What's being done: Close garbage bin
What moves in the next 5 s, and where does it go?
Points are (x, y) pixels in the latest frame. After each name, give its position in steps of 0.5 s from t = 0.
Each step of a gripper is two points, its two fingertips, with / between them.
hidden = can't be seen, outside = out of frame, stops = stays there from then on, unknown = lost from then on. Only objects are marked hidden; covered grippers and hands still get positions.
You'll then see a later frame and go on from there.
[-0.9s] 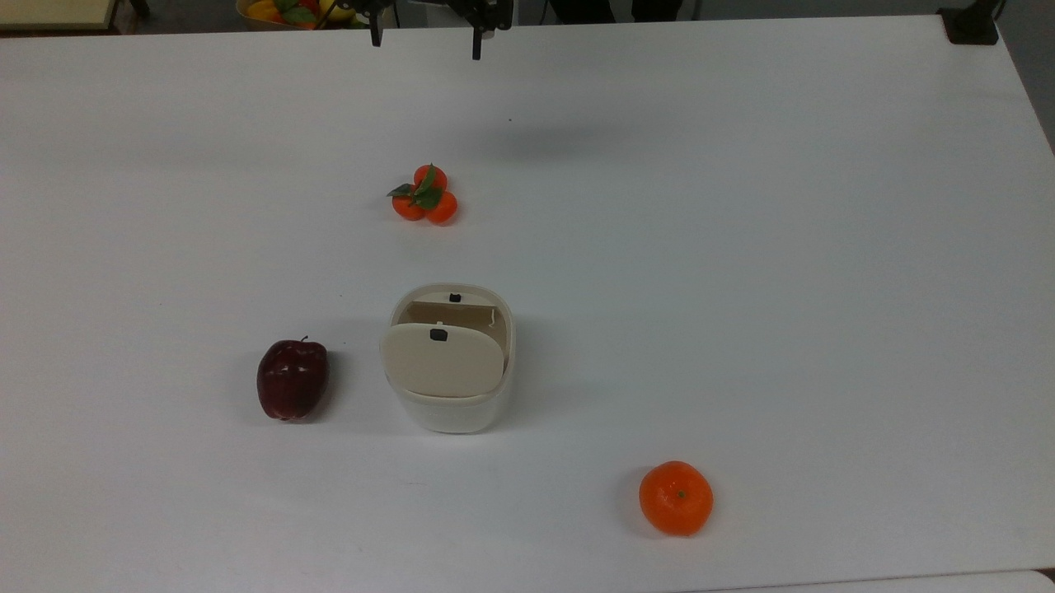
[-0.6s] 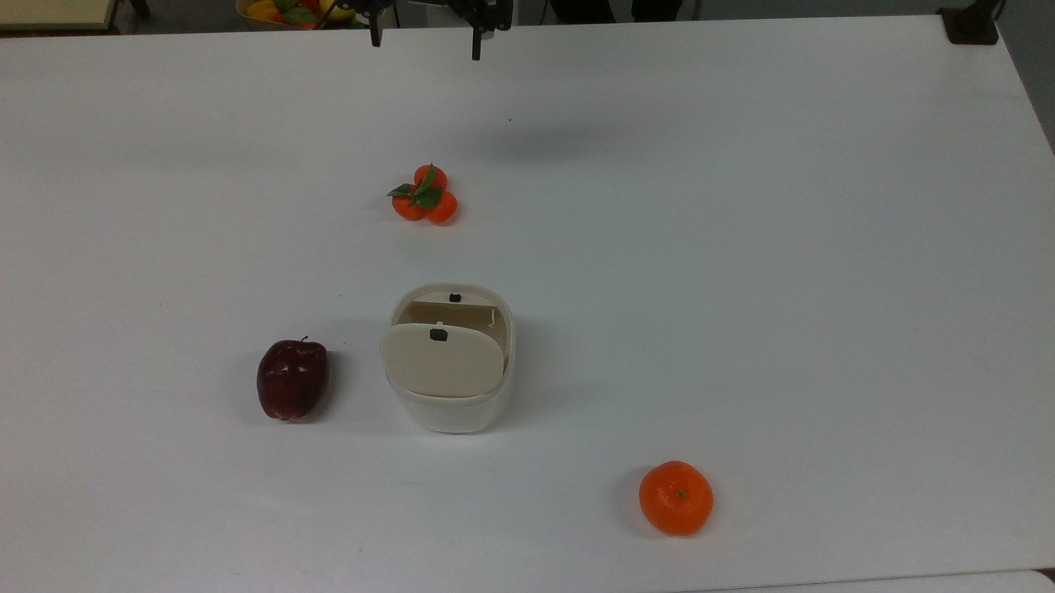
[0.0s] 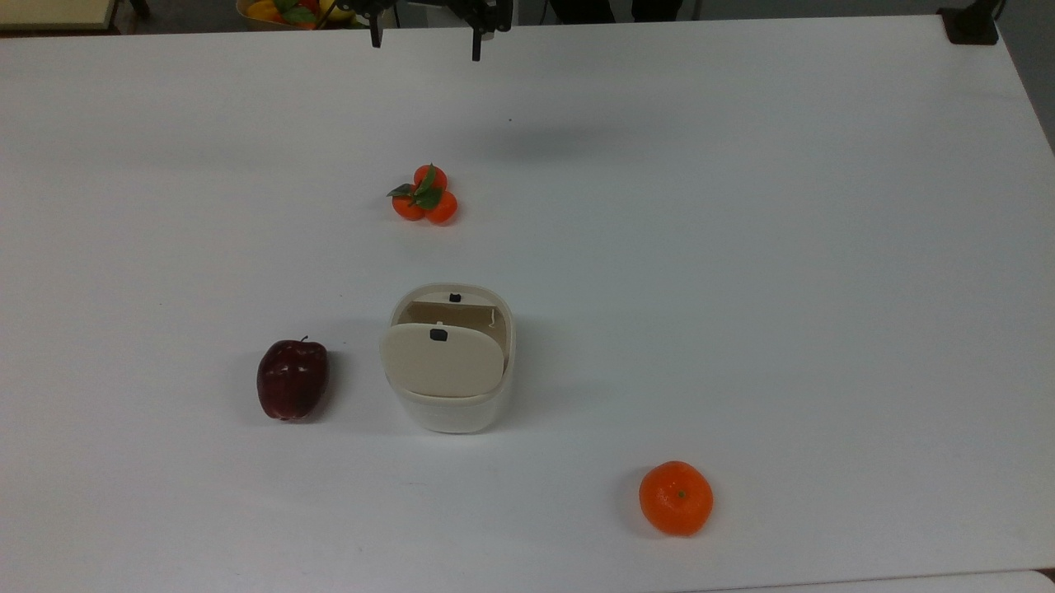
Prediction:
cream bin lid: (443, 359) (443, 359) (443, 359) (443, 359) (443, 359) (443, 359) (443, 359) (443, 359) (443, 354) (446, 341) (448, 338)
gripper: (383, 40)/(474, 52) (383, 41)/(474, 52) (408, 54)/(451, 59) (429, 61)/(430, 61) (432, 138)/(433, 138) (416, 219)/(417, 219) (384, 304)/(385, 304) (402, 350)/(403, 351) (412, 349)/(413, 349) (417, 306)/(418, 306) (452, 292)/(453, 292)

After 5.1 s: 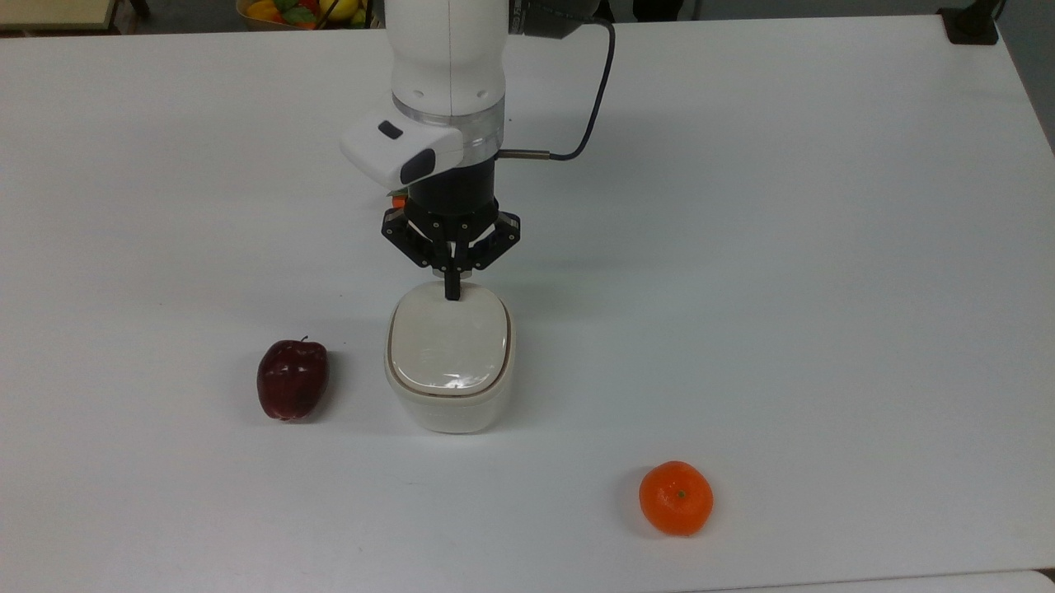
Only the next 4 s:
gripper: (454, 293)/(455, 294) (457, 302)/(458, 302) (458, 311)/(459, 311) (459, 312)/(459, 312) (459, 312)/(459, 312) (458, 311)/(459, 311) (451, 196)/(452, 196) (444, 90)/(448, 91) (410, 65)/(470, 72)

